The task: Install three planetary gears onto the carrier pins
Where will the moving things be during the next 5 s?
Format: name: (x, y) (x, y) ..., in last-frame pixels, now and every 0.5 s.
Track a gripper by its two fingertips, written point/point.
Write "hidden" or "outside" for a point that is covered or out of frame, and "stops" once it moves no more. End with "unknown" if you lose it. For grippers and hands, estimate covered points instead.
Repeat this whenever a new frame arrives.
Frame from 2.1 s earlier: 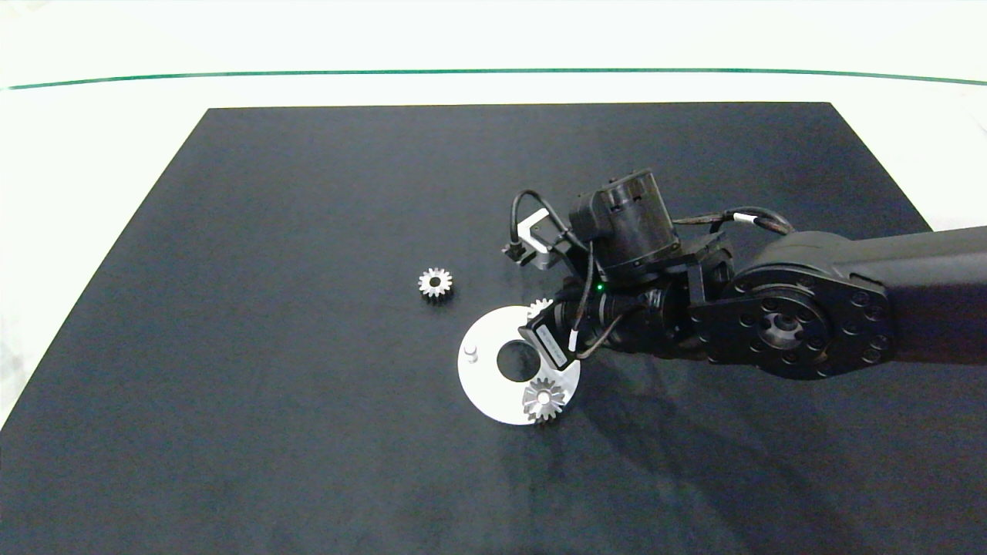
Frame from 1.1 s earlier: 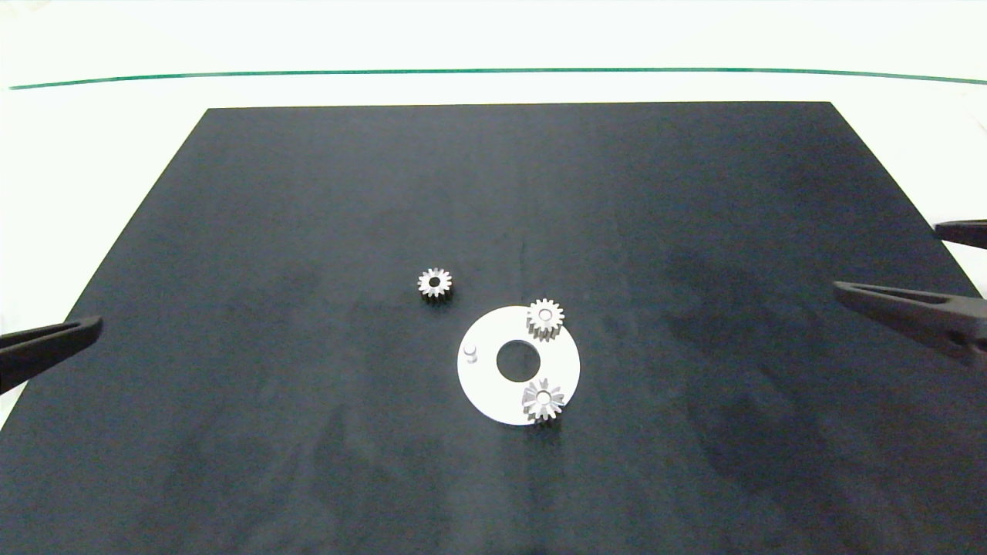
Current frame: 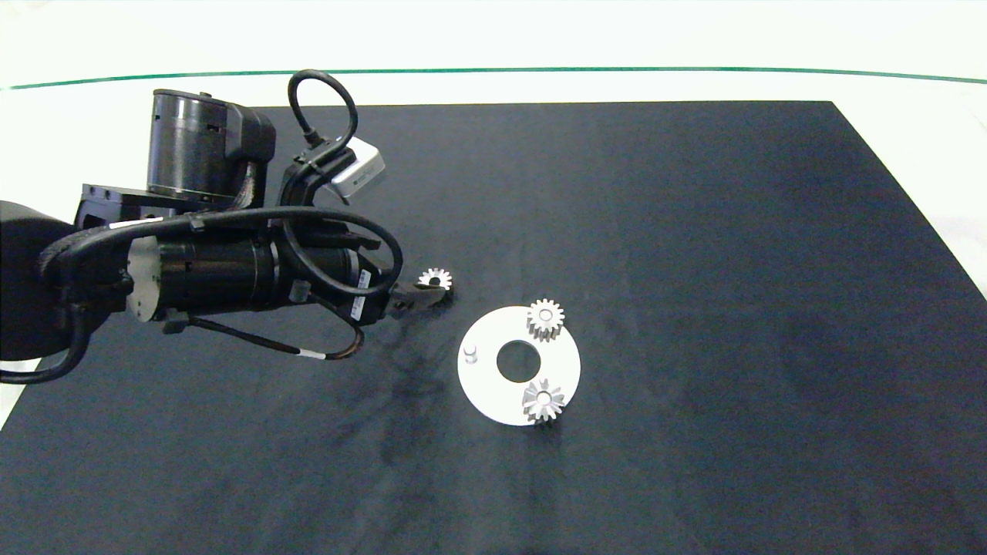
small silver gear: (435, 284) (435, 284) (435, 284) (435, 284) (435, 284) (436, 283) (436, 282) (432, 280) (423, 275) (413, 270) (387, 275)
robot's left gripper: (374, 242)/(437, 286) (387, 251)/(450, 283) (393, 258)/(454, 288) (395, 264)/(455, 294) (404, 265)/(459, 293) (407, 269)/(454, 293) (410, 275)/(447, 294) (412, 277)/(440, 291) (419, 274)/(437, 284) (416, 277)/(426, 282) (366, 266)/(377, 272)
robot's right gripper: outside outside outside outside outside outside outside outside (970, 303)/outside (957, 309)/outside (917, 291)/outside

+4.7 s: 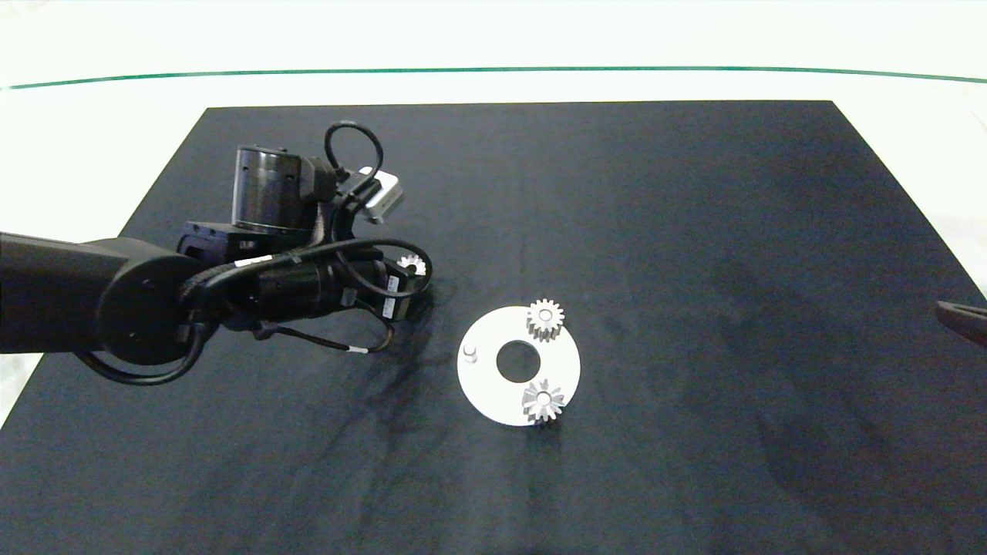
small silver gear: (410, 268) (379, 279) (397, 308) (423, 324) (449, 335) (454, 337) (460, 339) (465, 341) stops
robot's left gripper: (401, 266)/(411, 272) (368, 283)/(380, 290) (392, 305)/(403, 313) (416, 320)/(427, 329) (440, 329)/(451, 339) (452, 324)/(462, 333) (452, 334)/(462, 343) (454, 336)/(465, 346) (467, 328)/(477, 337) (463, 335)/(473, 344) (457, 336)/(468, 345)
robot's right gripper: (944, 300)/outside (900, 293)/outside (885, 292)/outside (891, 299)/outside (915, 301)/outside (915, 304)/outside (914, 310)/outside stops

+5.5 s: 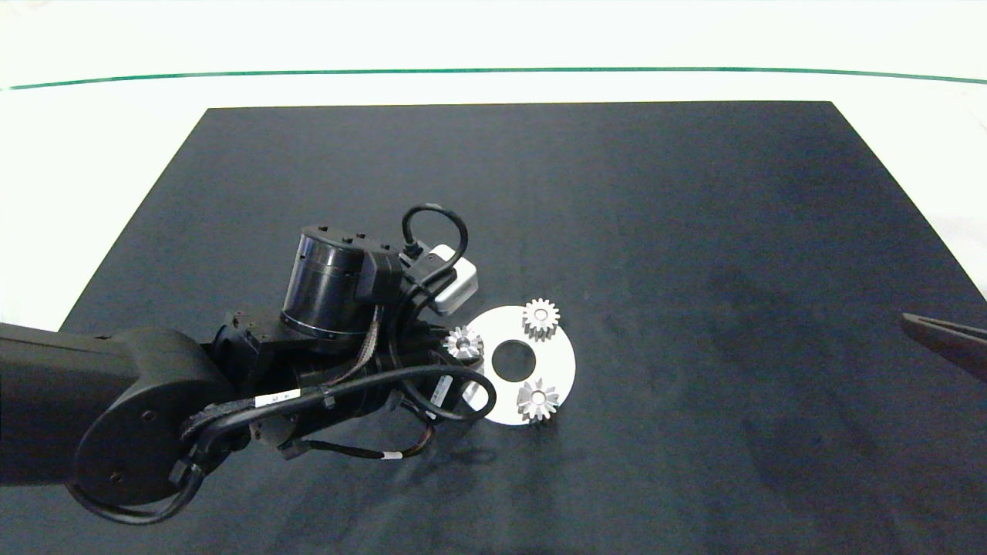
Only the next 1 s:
robot's left gripper: (443, 330)/(475, 358) (427, 313)/(491, 369) (334, 283)/(406, 325)
robot's right gripper: (910, 314)/outside (903, 316)/outside (858, 303)/(968, 266)

